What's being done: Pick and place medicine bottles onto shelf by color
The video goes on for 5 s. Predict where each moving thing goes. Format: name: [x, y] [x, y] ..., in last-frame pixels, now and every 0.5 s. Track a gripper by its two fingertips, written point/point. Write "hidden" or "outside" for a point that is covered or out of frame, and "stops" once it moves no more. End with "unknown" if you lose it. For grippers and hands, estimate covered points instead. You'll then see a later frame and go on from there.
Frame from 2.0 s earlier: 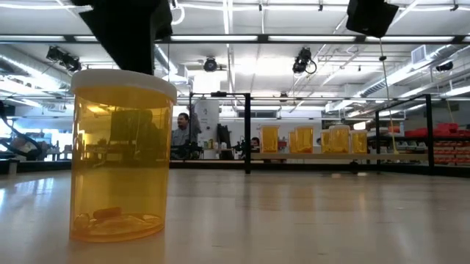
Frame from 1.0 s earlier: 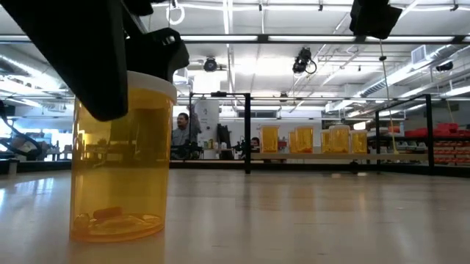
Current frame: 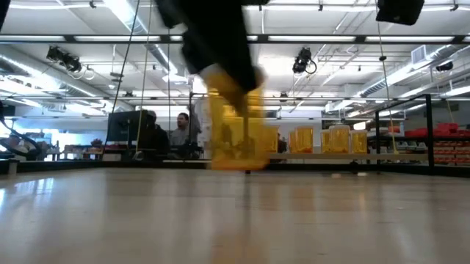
amber pill bottle with white cap: [236, 119] [298, 68] [333, 75] [350, 121] [361, 149] [363, 152] [362, 158] stops
robot's left gripper: [237, 112]/[240, 93] [310, 58]/[322, 41] [335, 61]/[350, 48] [360, 113]/[383, 106] [360, 140]/[383, 135] [361, 139]/[384, 135] [356, 148]/[381, 144] [335, 125]/[358, 119] [271, 109]/[277, 105] [247, 82]/[245, 77] [259, 40]/[259, 32]
robot's right gripper: outside/[379, 22] outside/[415, 20] outside/[426, 25] outside/[435, 24] outside/[441, 21] outside/[444, 20] outside/[449, 18] outside/[445, 20] [427, 16]/[417, 46] [419, 28]/[414, 54] [415, 12]/[417, 42]

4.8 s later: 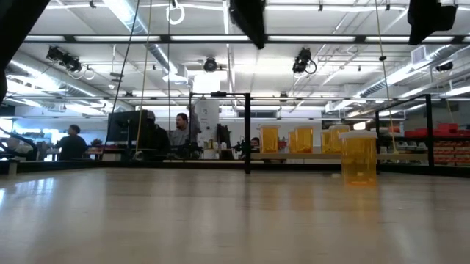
robot's left gripper: [258, 50]/[259, 42] [214, 72]/[212, 65] [171, 40]/[171, 25] [163, 27]/[163, 11] [156, 28]/[154, 12] [156, 30]/[155, 14] [155, 31]/[154, 15] [153, 38]/[153, 24] [152, 39]/[153, 25] [152, 39]/[152, 26] [149, 42]/[150, 29]
robot's right gripper: [413, 18]/[413, 45] [420, 8]/[423, 39] [386, 39]/[379, 64] [367, 78]/[354, 96] [351, 108]/[341, 121] [355, 127]/[340, 137] [357, 137]/[338, 139] [359, 151]/[342, 152] [359, 151]/[345, 152] stops

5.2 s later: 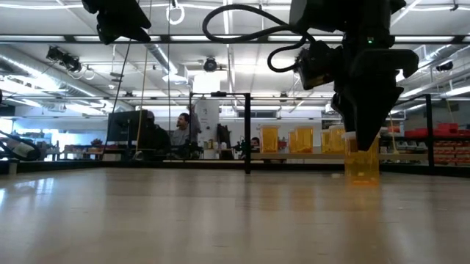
amber pill bottle with white cap: [362, 157] [368, 135] [375, 113] [379, 98] [375, 110] [370, 125] [375, 132] [379, 136] stops
robot's left gripper: [149, 42]/[150, 29] [148, 43]/[149, 30] [148, 44]/[148, 31] [148, 44]/[148, 30] [147, 44]/[149, 30] [144, 47]/[145, 34] [140, 51]/[142, 38] stops
robot's right gripper: [362, 151]/[353, 152] [359, 129]/[355, 133] [372, 96]/[374, 100] [377, 94]/[382, 94] [370, 106]/[376, 105] [363, 123]/[369, 120] [371, 130]/[380, 129] [374, 133]/[385, 132] [376, 132]/[387, 131] [379, 132]/[385, 131] [381, 132]/[382, 131]

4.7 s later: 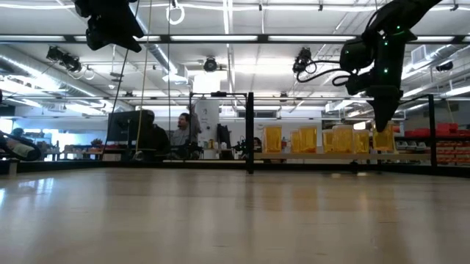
robot's left gripper: [140, 51]/[142, 38] [140, 51]/[142, 38] [140, 51]/[142, 38] [140, 51]/[143, 38] [140, 51]/[143, 38] [140, 51]/[143, 38] [162, 25]/[165, 8] [158, 9]/[158, 6] [128, 25]/[128, 25] [120, 55]/[120, 55] [124, 54]/[124, 54]
robot's right gripper: [380, 132]/[383, 131] [380, 132]/[381, 131] [379, 132]/[381, 131] [381, 132]/[383, 130] [378, 132]/[382, 129] [369, 102]/[376, 103] [348, 56]/[358, 70] [347, 41]/[353, 52] [353, 68]/[353, 68] [364, 99]/[364, 99] [361, 103]/[362, 103]

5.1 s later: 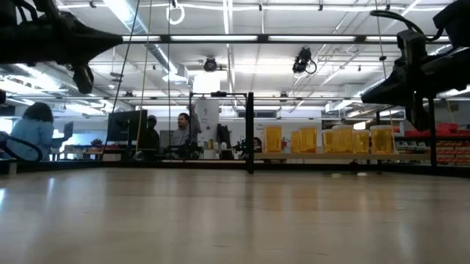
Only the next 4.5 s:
robot's left gripper: [124, 44]/[124, 44] [124, 38]/[122, 32] [125, 60]/[124, 55] [124, 69]/[123, 65] stops
robot's right gripper: [361, 103]/[362, 103] [362, 90]/[362, 90] [365, 98]/[365, 98] [374, 117]/[374, 117] stops

